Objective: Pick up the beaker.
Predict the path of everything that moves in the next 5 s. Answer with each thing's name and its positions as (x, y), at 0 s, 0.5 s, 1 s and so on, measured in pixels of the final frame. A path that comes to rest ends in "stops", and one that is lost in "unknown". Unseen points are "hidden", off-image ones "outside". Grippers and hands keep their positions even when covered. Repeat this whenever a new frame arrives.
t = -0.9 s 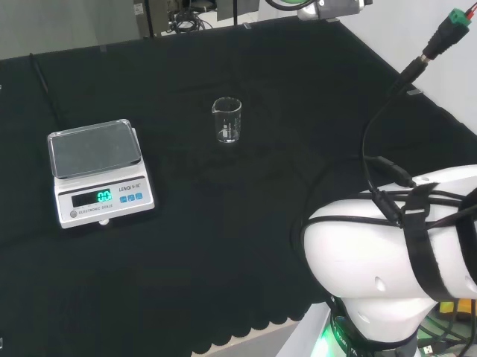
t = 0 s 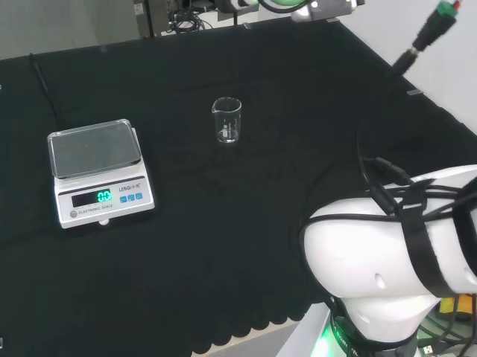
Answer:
robot's hand: outside (207, 2) (199, 32) (205, 56) (203, 78) (208, 88) (217, 94) (218, 99) (220, 105) (229, 113) (220, 116)

